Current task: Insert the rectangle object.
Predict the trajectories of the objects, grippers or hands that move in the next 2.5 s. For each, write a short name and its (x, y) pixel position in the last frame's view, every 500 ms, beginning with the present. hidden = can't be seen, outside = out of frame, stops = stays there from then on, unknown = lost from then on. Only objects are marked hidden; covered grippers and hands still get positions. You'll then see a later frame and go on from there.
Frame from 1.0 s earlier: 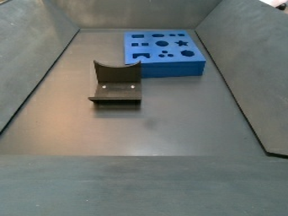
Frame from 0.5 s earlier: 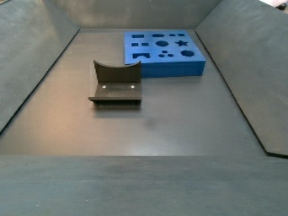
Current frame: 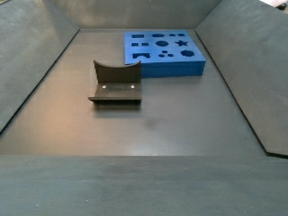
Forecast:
light blue rectangular block: hidden hidden hidden (139, 3) (138, 13) (138, 20)

